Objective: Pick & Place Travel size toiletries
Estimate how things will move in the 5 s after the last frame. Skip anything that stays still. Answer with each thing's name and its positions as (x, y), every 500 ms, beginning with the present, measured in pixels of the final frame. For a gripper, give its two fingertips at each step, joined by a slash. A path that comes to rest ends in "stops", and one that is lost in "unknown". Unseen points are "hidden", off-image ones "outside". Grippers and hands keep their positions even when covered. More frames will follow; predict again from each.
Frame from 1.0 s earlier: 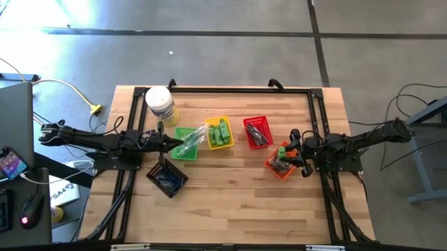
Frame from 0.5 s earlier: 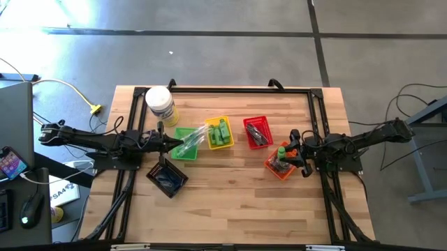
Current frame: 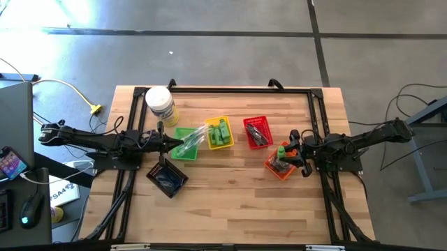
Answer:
small green toiletry bottle: (281, 153) (280, 151) (270, 148) (251, 141) (232, 134) (217, 128) stops
robot's right gripper: (280, 158)/(278, 152) (279, 156)/(277, 150) (270, 153)/(269, 147) (245, 147)/(247, 141) (221, 131)/(224, 128) (217, 131)/(222, 128) (217, 132)/(222, 129) (216, 134)/(222, 130) (214, 139)/(220, 133) (204, 156)/(204, 147) (227, 132)/(227, 132)

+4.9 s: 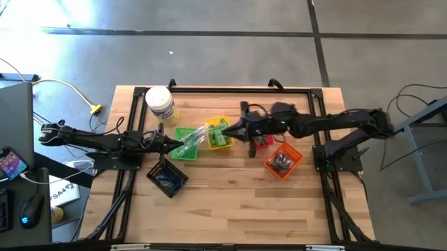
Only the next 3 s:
robot's left gripper: (183, 144)/(183, 144) (183, 141)/(183, 141) (182, 142)/(182, 142) (177, 135)/(177, 135) (174, 142)/(174, 142) (176, 147)/(176, 147) (176, 148)/(176, 148)
robot's right gripper: (222, 134)/(222, 133) (241, 141)/(241, 141) (255, 137)/(255, 137) (275, 136)/(275, 136) (281, 136)/(281, 136) stops

